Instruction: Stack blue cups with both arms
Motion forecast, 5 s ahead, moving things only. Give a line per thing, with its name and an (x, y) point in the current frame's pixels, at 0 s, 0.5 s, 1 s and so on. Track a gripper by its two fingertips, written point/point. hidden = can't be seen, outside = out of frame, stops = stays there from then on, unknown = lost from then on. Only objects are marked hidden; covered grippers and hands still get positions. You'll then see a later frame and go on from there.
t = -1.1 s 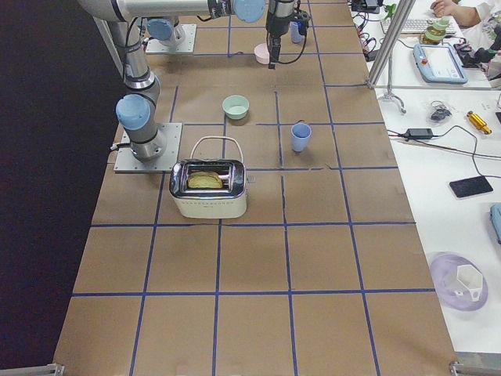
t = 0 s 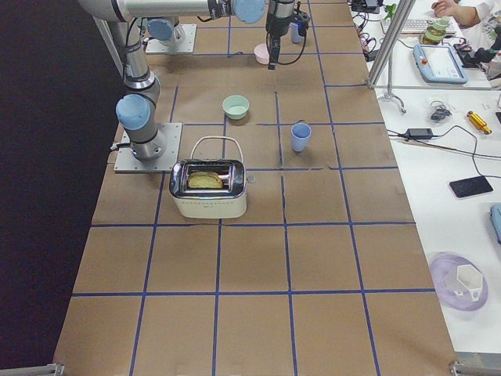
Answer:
blue cup: (301, 137) (301, 137) (301, 137) (300, 137) (299, 138) (299, 138) (298, 137) (298, 133) (300, 112) (300, 98) (299, 92)
blue cup: (297, 31) hidden hidden hidden (297, 31) (298, 32) (301, 33) (303, 38) (304, 58) (305, 69) hidden
left gripper: (271, 69)/(273, 63) (289, 86)/(293, 80) (307, 104)/(313, 98) (321, 121)/(328, 115) (311, 138)/(318, 132) (306, 142)/(312, 137) (303, 141)/(307, 138) (301, 136)/(304, 133) (303, 114)/(306, 111) (302, 99)/(305, 96) (301, 93)/(304, 91)

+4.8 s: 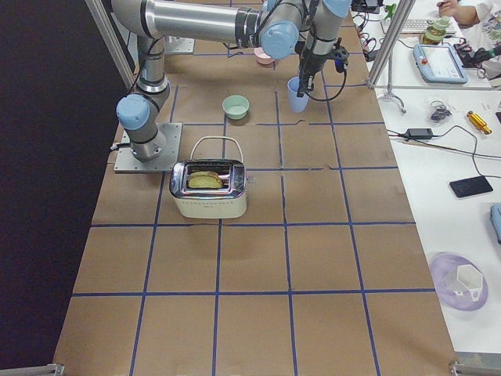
blue cup: (297, 95) (301, 86) (306, 74) (310, 62) (314, 51) (311, 58) (308, 64) stops
left gripper: (300, 96)/(303, 94) (302, 88)/(305, 84) (306, 74)/(309, 71) (310, 61)/(312, 58) (313, 48)/(315, 46) (311, 54)/(313, 51) (309, 59)/(312, 57) (305, 60)/(309, 57) (301, 57)/(305, 51) (290, 60)/(295, 53) (272, 70)/(276, 63)

